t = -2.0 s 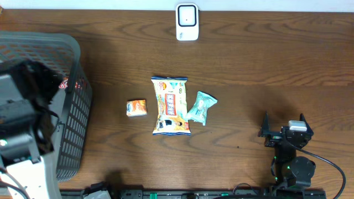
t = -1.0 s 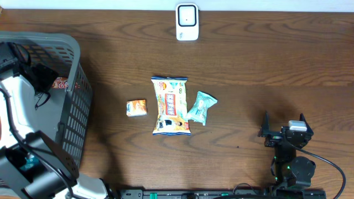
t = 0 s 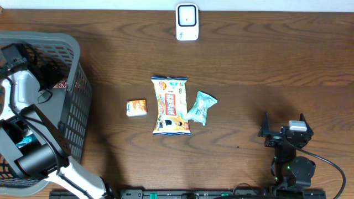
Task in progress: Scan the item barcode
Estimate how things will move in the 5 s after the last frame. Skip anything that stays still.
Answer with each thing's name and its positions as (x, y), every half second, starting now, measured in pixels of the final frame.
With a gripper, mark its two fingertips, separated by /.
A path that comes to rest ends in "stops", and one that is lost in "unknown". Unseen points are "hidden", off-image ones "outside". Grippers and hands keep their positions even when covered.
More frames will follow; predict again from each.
red Top candy bar: (61, 83) (61, 82) hidden (63, 99) (63, 99) (63, 100) (63, 103) (52, 96) (55, 87) (114, 69) (174, 69)
robot's left gripper: (37, 95)/(55, 77) (37, 94)/(55, 77) (44, 106)/(58, 87) (46, 114)/(58, 98) (44, 116)/(58, 94) (56, 115)/(68, 92) (64, 109)/(64, 108) (47, 101)/(47, 100) (25, 84)/(25, 83) (93, 62)/(93, 62) (183, 75)/(183, 75)

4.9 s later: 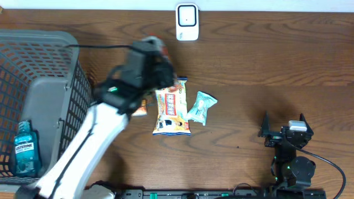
red Top candy bar: (165, 63) (211, 95) (210, 103) (196, 99) (193, 98) stops
large yellow snack bag: (171, 106) (171, 106) (171, 106) (159, 106) (156, 106) stops
light teal packet: (201, 108) (201, 108) hidden (176, 99) stops
robot's left gripper: (170, 70)/(171, 69) (215, 102)/(216, 102) (210, 110)/(211, 110) (187, 102)/(197, 104) (169, 50)/(202, 57) (41, 73)/(77, 55) (9, 125)/(35, 96) (10, 152)/(31, 123) (13, 167)/(30, 140) (12, 152)/(33, 130) (14, 159)/(35, 136)

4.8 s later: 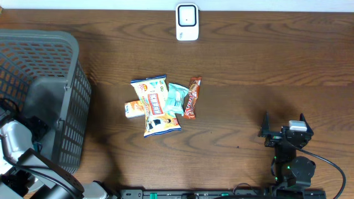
blue Listerine bottle: (26, 150) (29, 148) (32, 146) (33, 144) (34, 143) (30, 126) (41, 85) (95, 57) (157, 79) (197, 96) (200, 102)
robot's left gripper: (16, 153)/(38, 132) (13, 163)/(32, 139) (27, 161)/(40, 136) (32, 160)/(43, 135) (38, 149)/(45, 134) (25, 139)/(32, 122) (10, 76)/(23, 59) (115, 56)/(130, 49) (184, 82)/(200, 80) (191, 101)/(206, 100) (193, 102)/(208, 103)

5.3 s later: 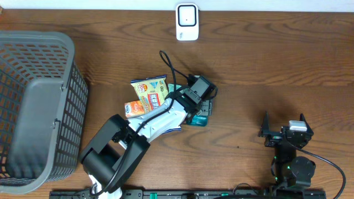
blue Listerine bottle: (199, 103) (207, 110) stops
robot's left gripper: (191, 103)/(208, 104) (174, 57)/(205, 61) (64, 31)/(106, 24) (8, 53)/(51, 32) outside outside outside outside (1, 195)/outside (73, 127)/(114, 140) (90, 131)/(126, 144)

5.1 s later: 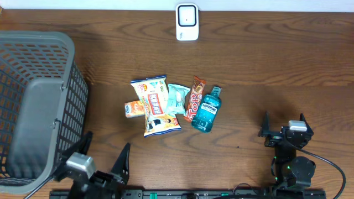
robot's left gripper: (94, 133)/(128, 144) (104, 152)/(134, 158) (107, 165)/(135, 169) stops
robot's right gripper: (266, 112)/(299, 114) (266, 112)/(299, 114) (266, 112)/(299, 114) (250, 114)/(280, 106) (247, 111)/(275, 101) (247, 83)/(270, 76) (218, 91)/(242, 93) (215, 87)/(239, 89) (213, 93)/(237, 94) (206, 96)/(227, 96) (201, 112)/(218, 112)

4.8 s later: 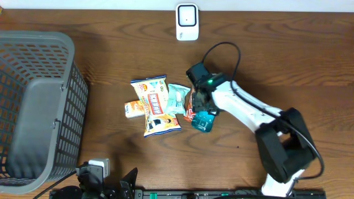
blue Listerine bottle: (207, 110) (212, 113) (216, 116) (209, 119) (204, 115) (205, 111) stops
robot's right gripper: (199, 107)/(218, 106) (208, 118)/(223, 118) (212, 120)/(226, 119) (203, 128)/(211, 124) (198, 125)/(204, 122) (203, 117)/(214, 112) (198, 110)/(211, 105) (199, 112)/(210, 107) (200, 91)/(222, 83) (202, 115)/(224, 107) (199, 125)/(218, 118)

